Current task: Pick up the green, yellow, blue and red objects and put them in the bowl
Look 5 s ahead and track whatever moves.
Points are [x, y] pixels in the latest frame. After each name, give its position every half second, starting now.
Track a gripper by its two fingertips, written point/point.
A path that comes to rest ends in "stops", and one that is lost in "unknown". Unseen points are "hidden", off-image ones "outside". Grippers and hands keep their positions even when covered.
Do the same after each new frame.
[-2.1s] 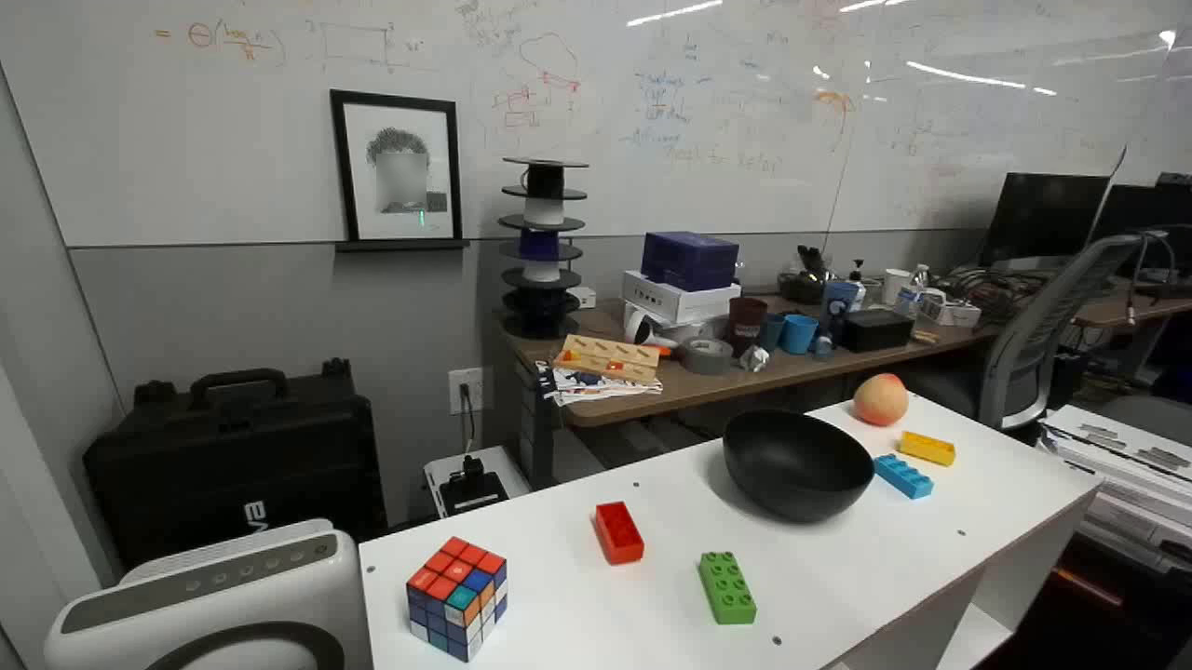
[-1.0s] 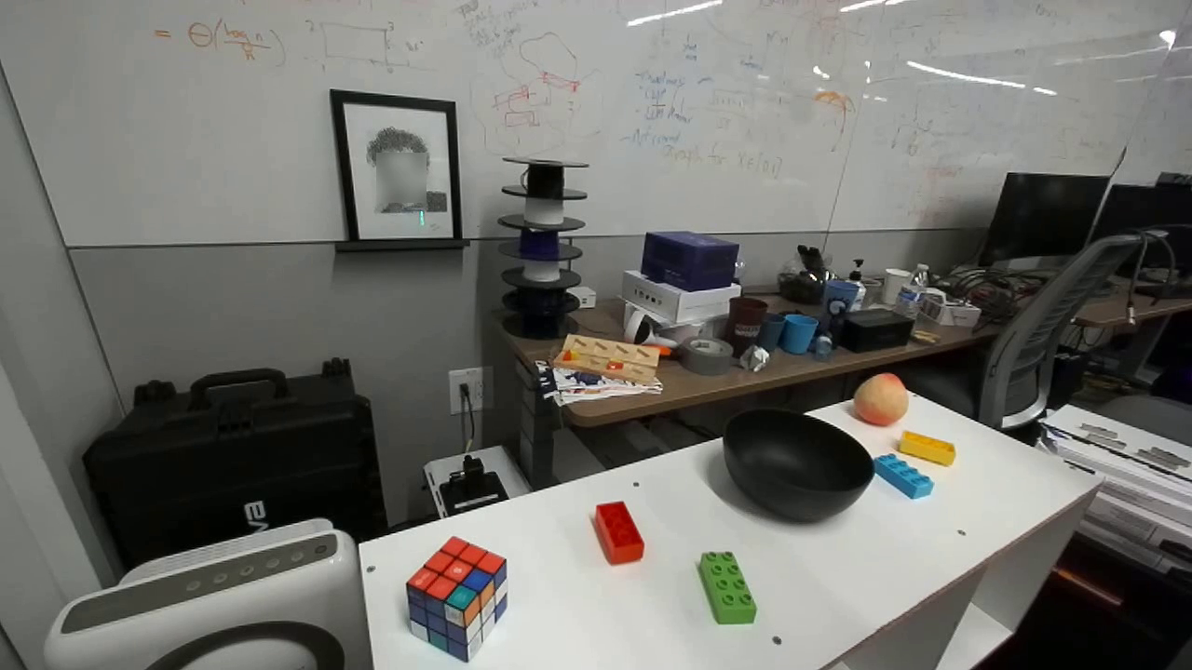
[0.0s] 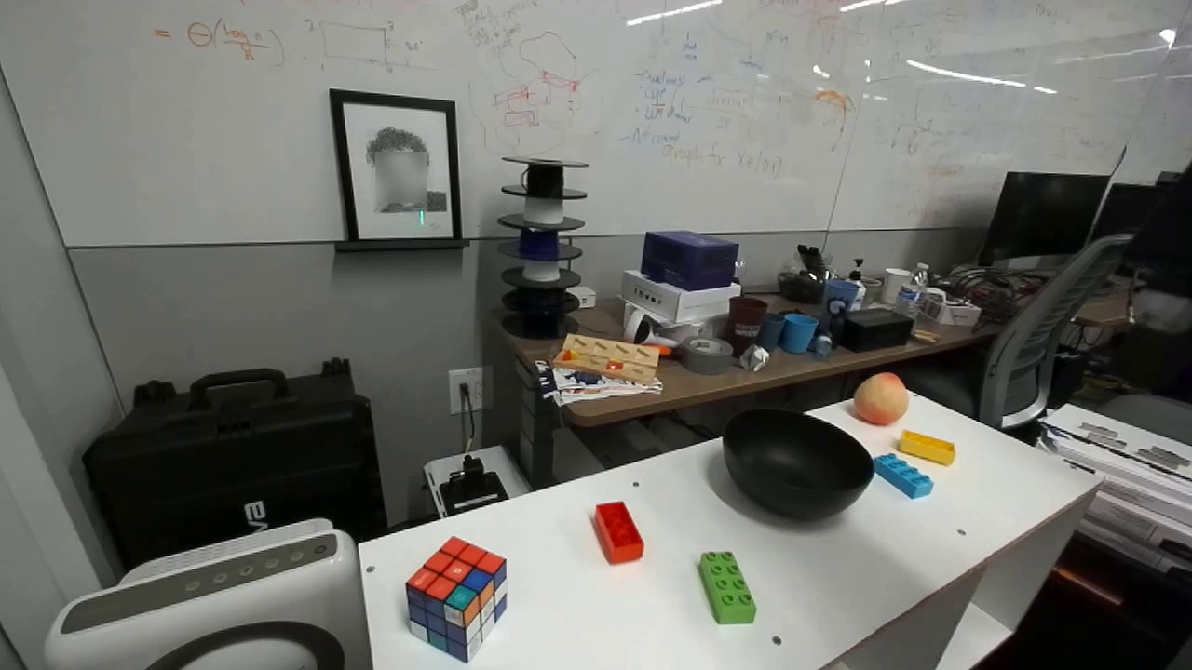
green toy brick: [726, 586] [726, 586] [726, 586] [726, 586] [726, 586] [726, 586] [726, 586] [722, 584] [743, 560] [817, 461] [835, 387]
gripper: outside/[1141, 385] [1029, 508]/[905, 478] [932, 556]/[818, 544] [868, 551]/[774, 569] [807, 527]/[716, 544] [795, 554]/[705, 562] [760, 580]/[670, 584] [743, 595]/[687, 598] [749, 575]/[712, 573] [831, 472]/[793, 459] [863, 390]/[832, 375]

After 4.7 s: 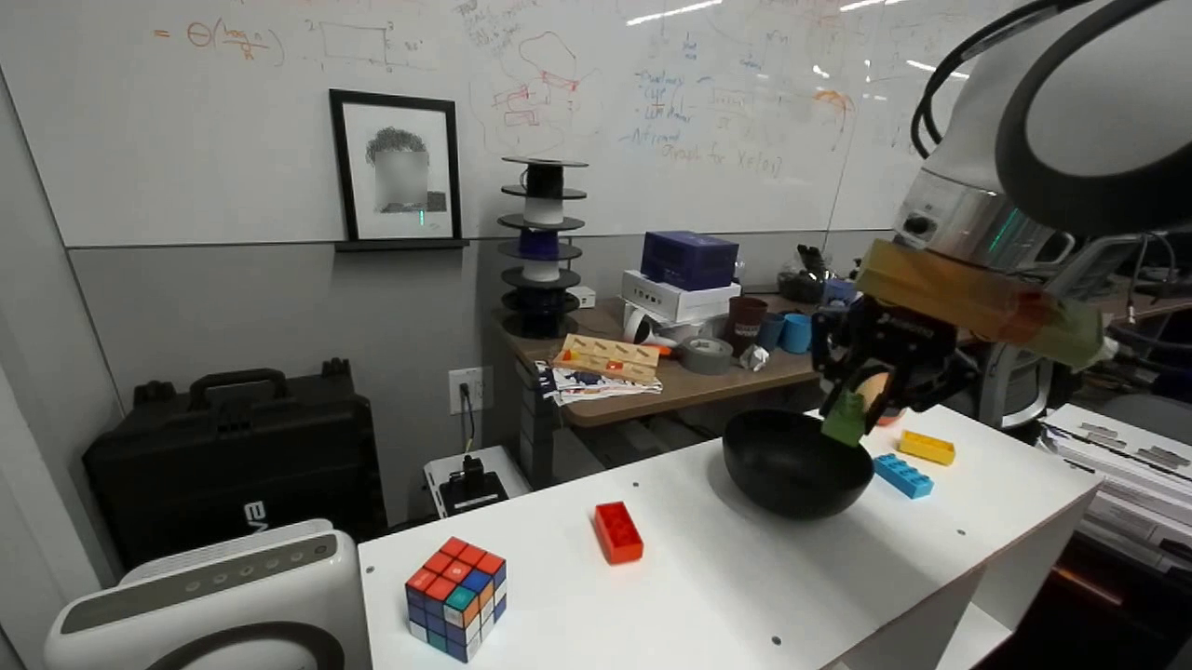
green toy brick: [847, 415] [828, 373] [810, 440] [794, 474] stops
gripper: [859, 430]/[824, 416] [841, 387]/[812, 371] [799, 415]/[762, 395] [802, 429]/[720, 398] [802, 498]/[708, 496] [748, 494]/[667, 525] [692, 461]/[619, 495] [655, 494]/[577, 512] [649, 516]/[570, 531] [627, 532]/[586, 538] [630, 531]/[598, 531]

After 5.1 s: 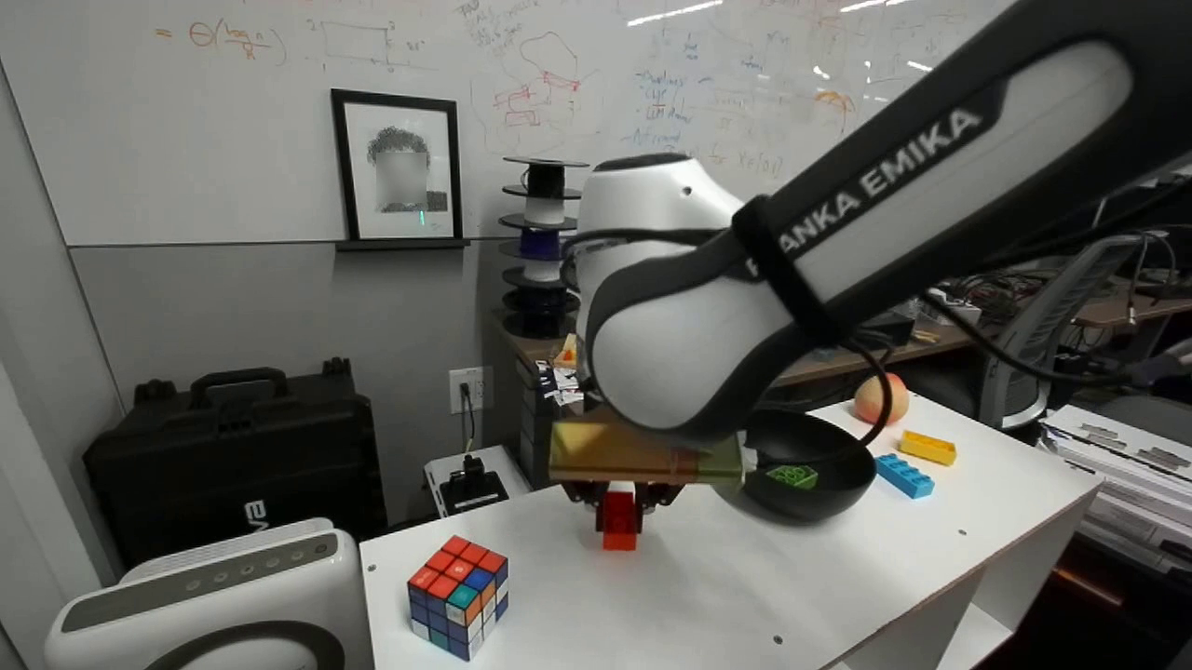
red toy brick: [618, 519] [718, 421] [846, 402] [814, 461] [808, 468] stops
gripper: [634, 525]/[602, 524] [726, 432]/[694, 422] [858, 416]/[826, 407] [848, 389]/[779, 360] [925, 401]/[838, 367] [1036, 411]/[928, 383] [1033, 421]/[925, 393] [1051, 398]/[947, 381] [1024, 357]/[944, 352] [956, 425]/[894, 425] [957, 445]/[902, 447]

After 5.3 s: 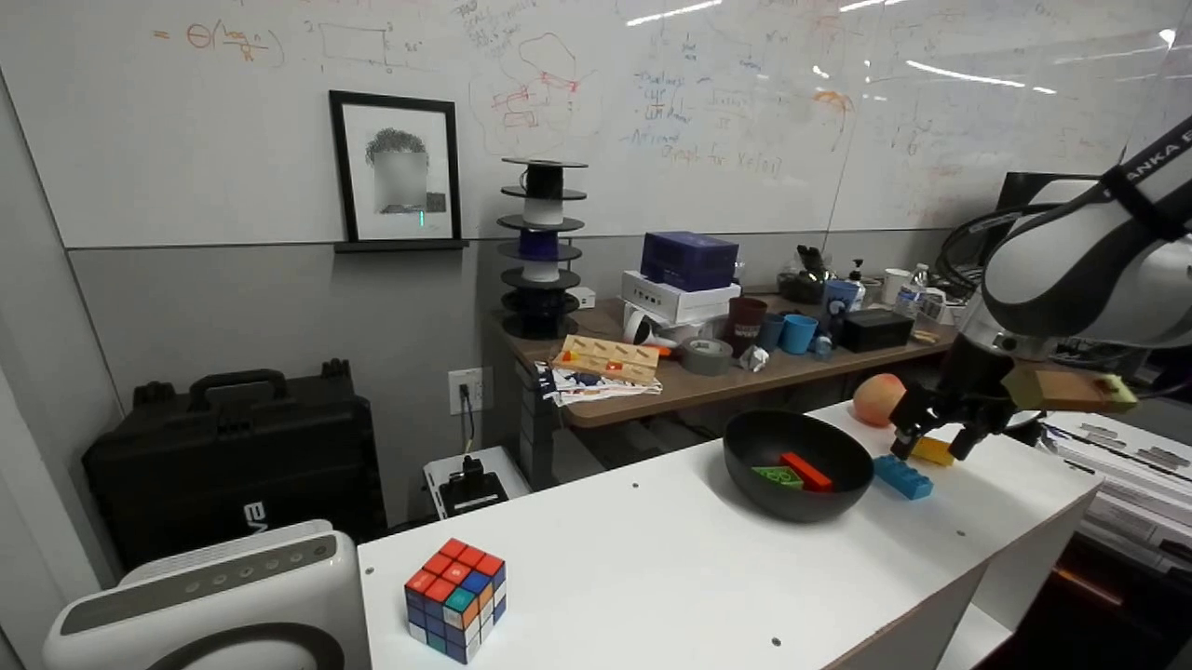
blue toy brick: [903, 476] [904, 476] [905, 476] [905, 466] [901, 415] [843, 367] [805, 447] [812, 463] stops
gripper: [953, 457]/[900, 458] [922, 465]/[872, 465] [901, 480]/[877, 480] [911, 476]/[890, 477] [906, 419]/[883, 416] [849, 369]/[826, 359] [831, 422]/[798, 413] [859, 404]/[800, 383] [936, 369]/[873, 338] [1000, 386]/[928, 360] [985, 372]/[919, 360]

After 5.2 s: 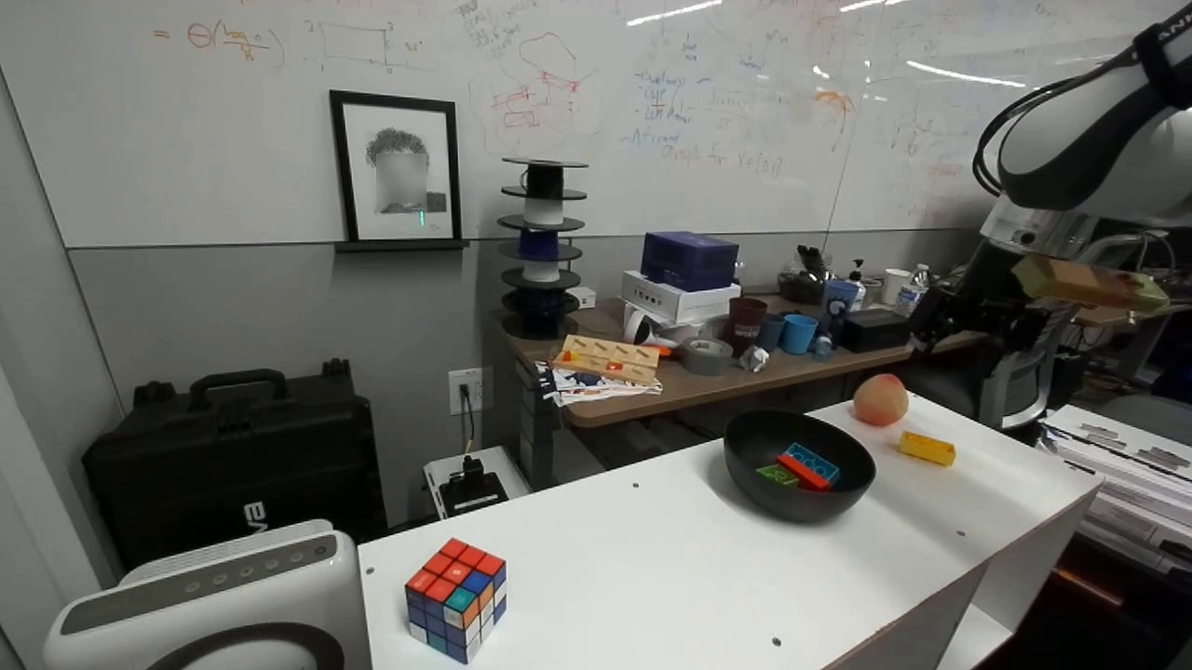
yellow toy brick: [926, 448] [926, 448] [926, 448] [926, 448] [926, 448] [926, 448] [926, 448] [926, 453] [927, 463] [943, 442] [950, 404]
gripper: [978, 376]/[918, 368] [1033, 380]/[997, 383] [1030, 390]/[1014, 397] [981, 396]/[953, 404] [981, 394]/[952, 401] [953, 409]/[938, 430] [940, 452]/[943, 483] [938, 453]/[942, 469] [938, 466]/[942, 482] [962, 445]/[962, 465] [971, 401]/[970, 424]

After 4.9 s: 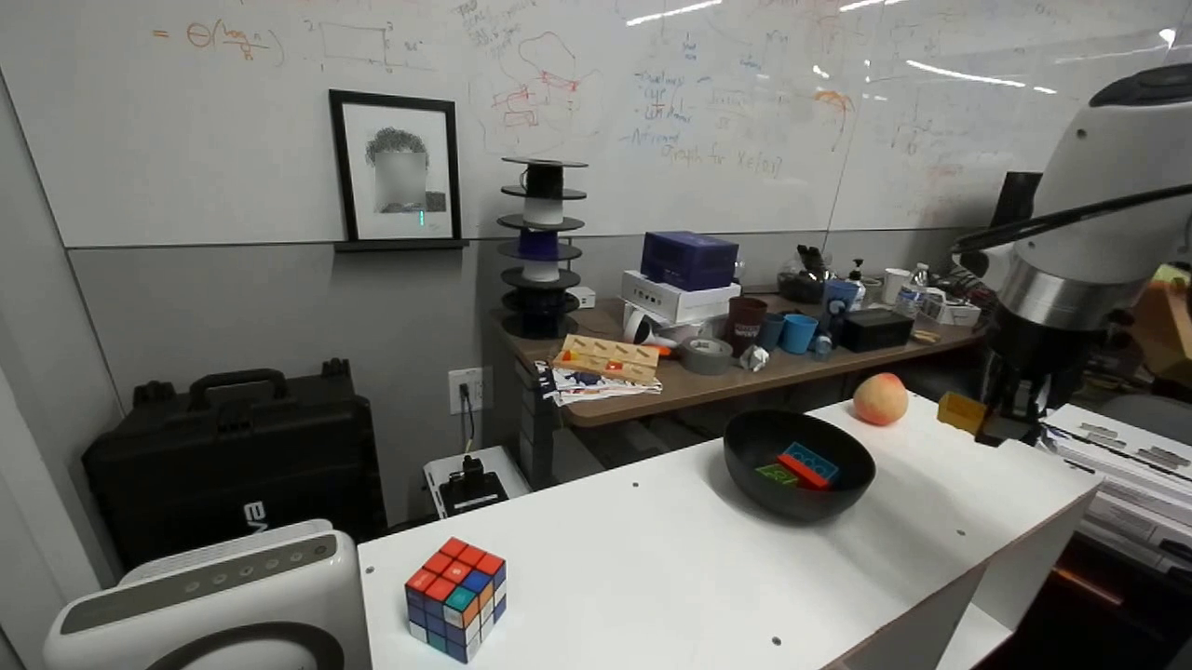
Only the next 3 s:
yellow toy brick: [970, 417] [895, 370] [841, 414] [788, 466] stops
gripper: [985, 419]/[984, 441] [908, 371]/[905, 393] [822, 446]/[819, 466] [802, 439]/[801, 489] [825, 408]/[821, 472] [858, 357]/[835, 420] [860, 368]/[834, 433]

